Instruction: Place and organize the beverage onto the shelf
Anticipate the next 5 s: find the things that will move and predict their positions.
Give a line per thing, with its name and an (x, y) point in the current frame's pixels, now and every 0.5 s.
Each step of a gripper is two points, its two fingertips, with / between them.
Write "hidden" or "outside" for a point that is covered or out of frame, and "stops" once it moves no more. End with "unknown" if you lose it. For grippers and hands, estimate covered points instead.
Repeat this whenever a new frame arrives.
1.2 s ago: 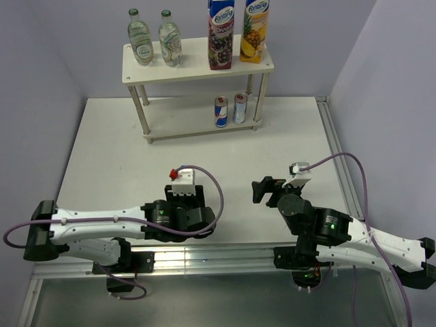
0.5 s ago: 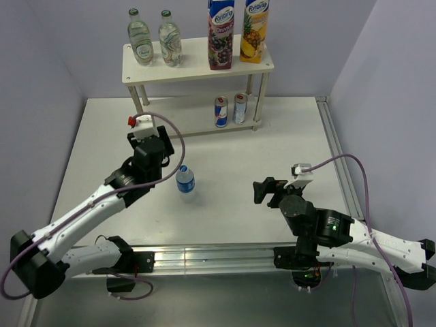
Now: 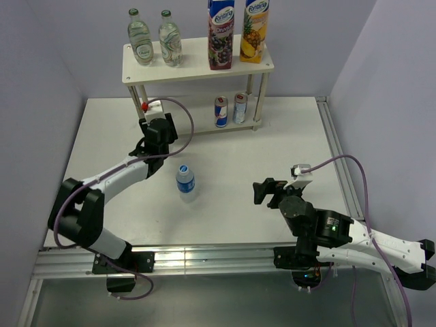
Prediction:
robot's left gripper: (155, 128)/(169, 125) (157, 114)/(171, 111) (155, 110)/(169, 106) (151, 108)/(169, 101) (147, 113)/(168, 106) (146, 105)/(169, 98) (162, 146)/(185, 148) (173, 186)/(196, 188) (188, 178)/(194, 178) (185, 150)/(195, 150) (182, 121)/(192, 119)

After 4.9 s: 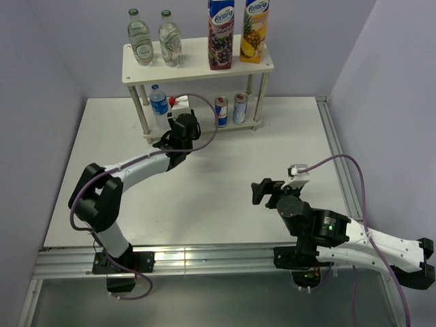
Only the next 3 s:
robot's left gripper: (182, 123)/(191, 122) (180, 114)/(190, 113) (175, 111)/(192, 108) (172, 110)/(195, 105) (174, 147)/(199, 144) (132, 134)/(160, 130) (118, 130)/(148, 126)
robot's right gripper: (253, 184)/(276, 183) (252, 184)/(276, 183) (252, 184)/(275, 183) (252, 184)/(275, 183) (255, 183)/(279, 183) (291, 126)/(313, 130) (292, 116)/(318, 119)

